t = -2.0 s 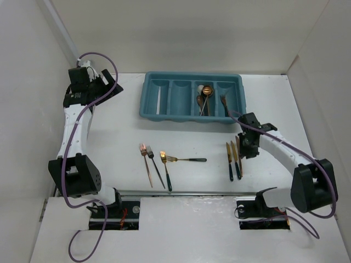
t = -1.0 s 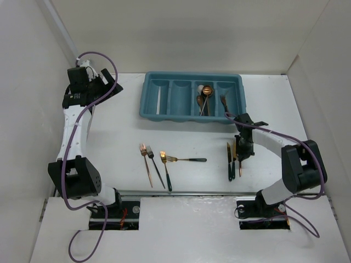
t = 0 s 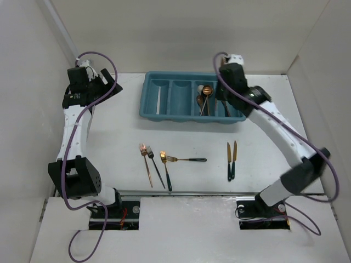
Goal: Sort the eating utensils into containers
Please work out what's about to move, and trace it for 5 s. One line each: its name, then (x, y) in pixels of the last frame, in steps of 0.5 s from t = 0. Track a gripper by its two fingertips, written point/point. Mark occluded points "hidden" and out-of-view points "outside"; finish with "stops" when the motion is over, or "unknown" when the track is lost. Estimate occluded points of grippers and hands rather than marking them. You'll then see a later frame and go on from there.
copper knife: (219, 86) (182, 102) stops
gold knife with dark handle: (234, 160) (234, 160) (234, 160) (234, 160) (235, 161) (230, 152) (214, 116) (178, 90) (185, 102) stops
robot's left gripper: (108, 95)/(121, 88) (104, 94)/(118, 86) (104, 94)/(118, 86) (106, 95)/(119, 87) (106, 95)/(119, 87) (106, 95)/(120, 87) (106, 95)/(120, 87) (102, 94)/(116, 86) (101, 94)/(115, 86) (103, 94)/(117, 86) (104, 95)/(118, 87)
robot's right gripper: (218, 91)/(218, 91) (178, 97)/(181, 97) (193, 97)/(194, 97) (236, 158)/(240, 159) (233, 167)/(237, 167) (233, 164)/(233, 164) (215, 123)/(215, 123) (176, 92)/(176, 92) (171, 95)/(187, 89) (211, 154)/(229, 151) (224, 174)/(234, 174)

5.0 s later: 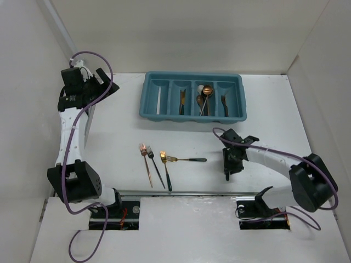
gold knife with dark handle: (228, 162) (225, 153) (220, 107) (183, 74) (182, 102) hidden (183, 103) stops
gold fork with dark handle: (186, 159) (186, 159) (186, 159) (186, 159) (186, 159) (186, 159) (186, 159) (185, 159) (189, 161) (200, 172) (197, 172)
robot's left gripper: (104, 95)/(118, 87) (104, 94)/(118, 86) (104, 94)/(118, 86) (106, 101)/(119, 93) (136, 130)/(150, 125) (128, 138)/(142, 131) (114, 132)/(125, 121) (114, 134)/(125, 122) (115, 133)/(125, 121) (118, 140)/(127, 128) (119, 140)/(129, 127)
robot's right gripper: (225, 173)/(230, 173) (225, 170)/(227, 170) (222, 127)/(224, 127) (181, 86)/(182, 86) (175, 100)/(186, 98) (178, 133)/(187, 118) (190, 177)/(193, 161) (189, 170)/(191, 158) (191, 171)/(193, 156) (193, 168)/(196, 160) (205, 180)/(210, 173)

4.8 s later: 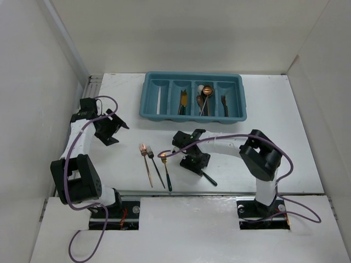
gold fork with dark handle: (200, 172) (195, 171) hidden hidden (227, 100) (226, 104) hidden (226, 104) stops
copper fork: (146, 165) (146, 165) (146, 165) (146, 165) (146, 165) (144, 165) (135, 120) (139, 88) (145, 79) (199, 62) (222, 94)
robot's left gripper: (118, 140)/(128, 128) (120, 140)/(129, 127) (119, 139)/(128, 127) (138, 147)/(149, 143) (141, 167)/(151, 164) (141, 166)/(147, 166) (137, 142)/(138, 141) (138, 75)/(140, 75) (148, 87)/(150, 86) (137, 94)/(158, 89) (133, 148)/(153, 144)
robot's right gripper: (200, 175)/(205, 167) (208, 177)/(208, 177) (181, 135)/(182, 134) (231, 97)/(233, 97) (222, 97)/(231, 96) (226, 85)/(236, 83) (204, 102)/(220, 93) (149, 113)/(161, 96) (144, 100)/(146, 97) (180, 82)/(181, 82) (225, 102)/(226, 102)

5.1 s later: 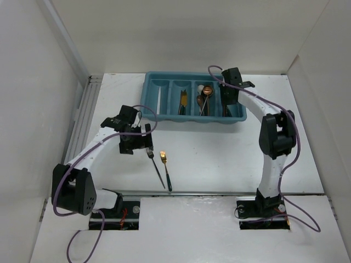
black fork: (156, 167) (156, 167) (150, 164) (145, 162) (150, 108) (157, 94) (180, 88) (213, 99) (223, 102) stops
gold fork with dark handle: (167, 171) (167, 171) (167, 171) (167, 171) (167, 171) (167, 171) (167, 171) (167, 171) (167, 171) (167, 171) (176, 152)
robot's left gripper: (133, 153)/(153, 149) (141, 164)/(160, 162) (137, 164)/(156, 163) (146, 160)/(147, 160) (148, 93)/(150, 93) (158, 93)/(159, 93) (142, 97)/(164, 94) (120, 102)/(145, 100) (147, 153)/(167, 156) (157, 170)/(174, 175) (165, 180)/(167, 181)
robot's right gripper: (224, 104)/(227, 103) (224, 95)/(236, 94) (232, 89)/(245, 88) (235, 88)/(249, 87) (169, 119)/(182, 103) (154, 101)/(155, 99) (182, 87)/(183, 86) (223, 100)/(230, 99) (218, 91)/(235, 88) (227, 101)/(244, 101) (235, 97)/(254, 98)

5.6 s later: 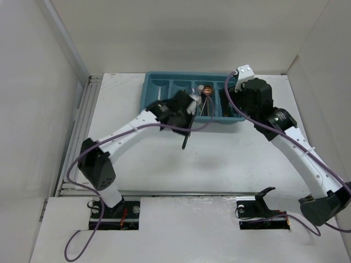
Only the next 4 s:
gold fork with dark handle: (191, 123) (182, 73) (182, 76) (215, 62) (228, 102) stops
robot's left gripper: (187, 134)/(189, 134) (183, 80)/(186, 81) (184, 81)/(187, 82) (169, 83)/(191, 85) (158, 92)/(181, 95) (150, 131)/(171, 133) (150, 151)/(169, 154) (144, 145)/(162, 146) (95, 137)/(115, 129)
robot's right gripper: (222, 101)/(243, 95) (187, 100)/(201, 83) (181, 89)/(182, 89) (209, 75)/(211, 74) (226, 104)/(229, 103) (225, 103)/(237, 101) (219, 96)/(235, 93) (234, 103)/(254, 101) (259, 101)/(282, 103)

